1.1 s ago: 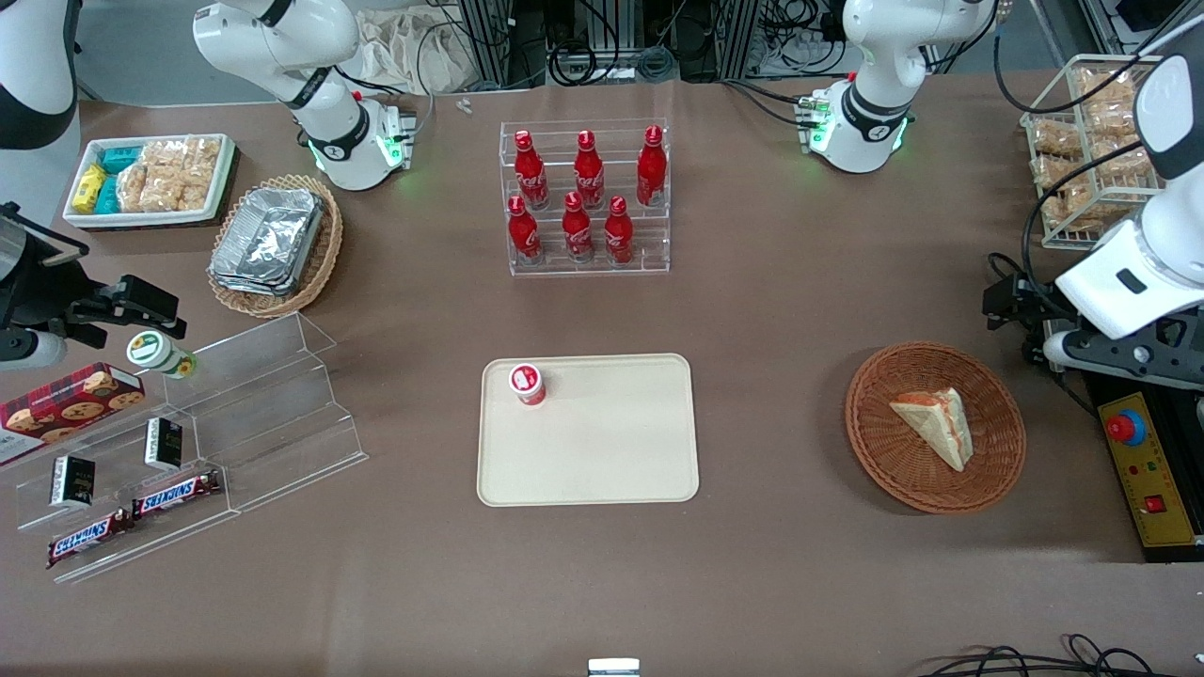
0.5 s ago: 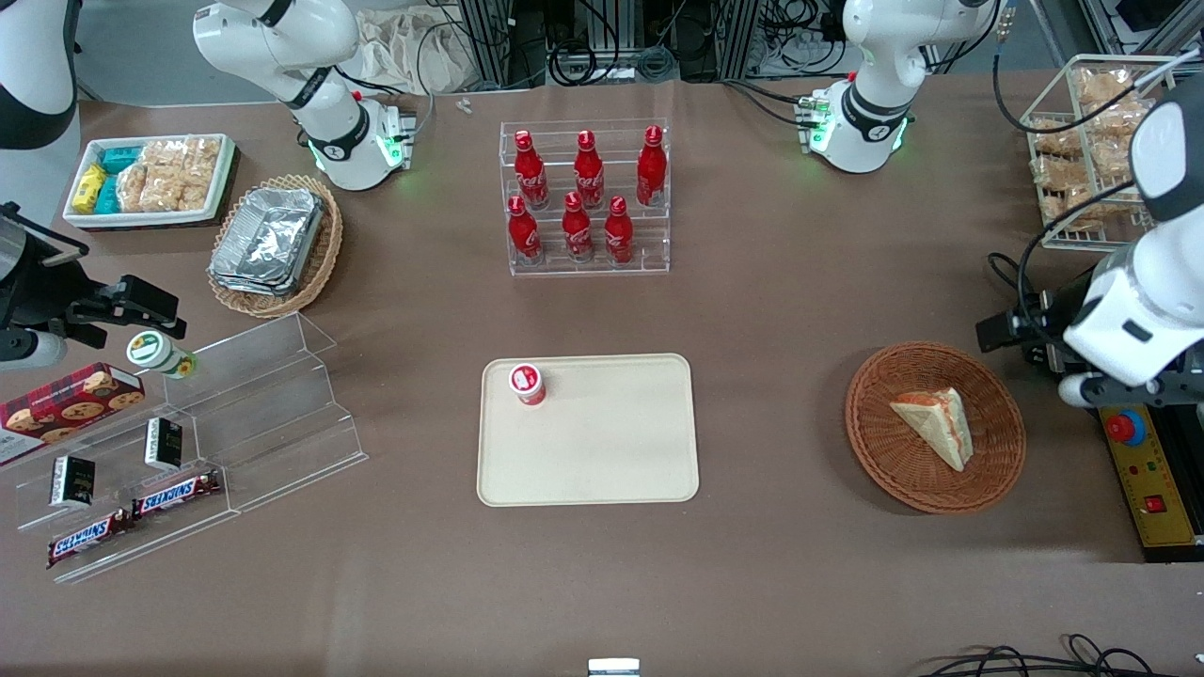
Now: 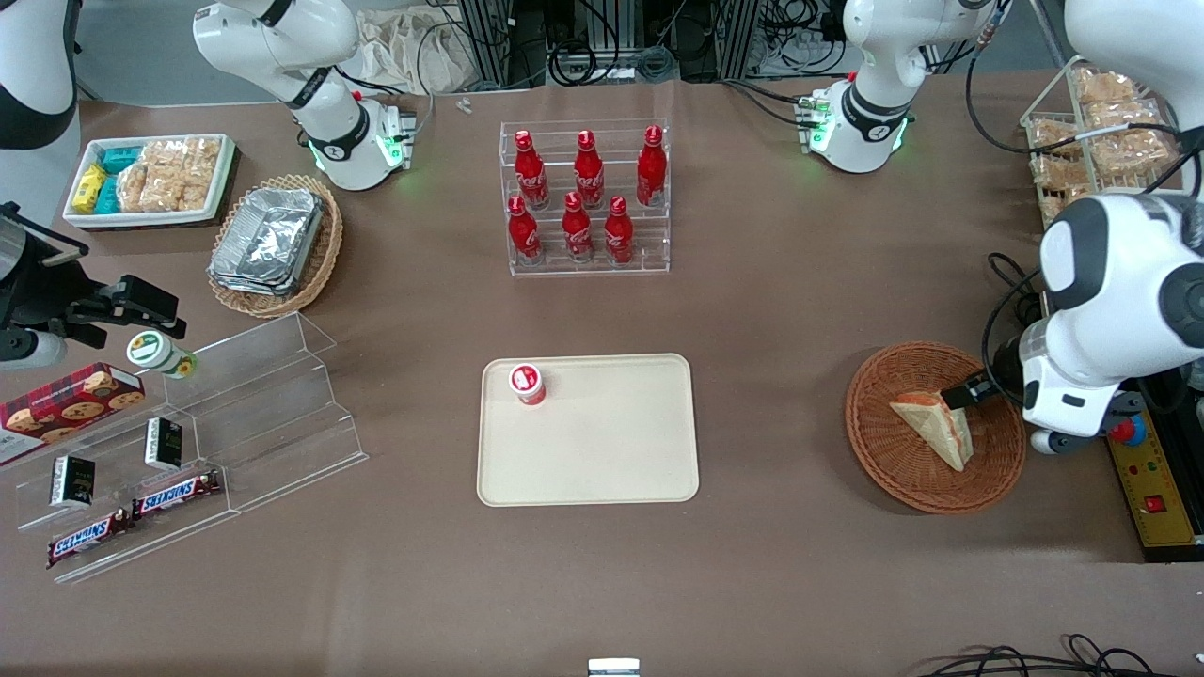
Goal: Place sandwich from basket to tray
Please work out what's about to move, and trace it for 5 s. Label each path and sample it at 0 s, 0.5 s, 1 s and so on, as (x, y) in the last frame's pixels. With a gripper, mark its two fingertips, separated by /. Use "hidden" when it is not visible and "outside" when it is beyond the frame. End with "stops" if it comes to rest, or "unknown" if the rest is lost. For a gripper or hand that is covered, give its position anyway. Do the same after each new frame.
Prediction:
triangular sandwich: (939, 423) (939, 422) (939, 420) (941, 423) (966, 412) (938, 385) (809, 380) (703, 402) (675, 419) stops
gripper: (949, 401)/(1000, 373) (937, 415)/(980, 387) (934, 419)/(972, 387) (933, 423)/(949, 404) (963, 415)/(977, 400) (977, 378)/(989, 369) (801, 368)/(813, 365) (678, 385)/(688, 385) (667, 403)/(676, 404) (662, 411)/(678, 411) (651, 423)/(702, 424)

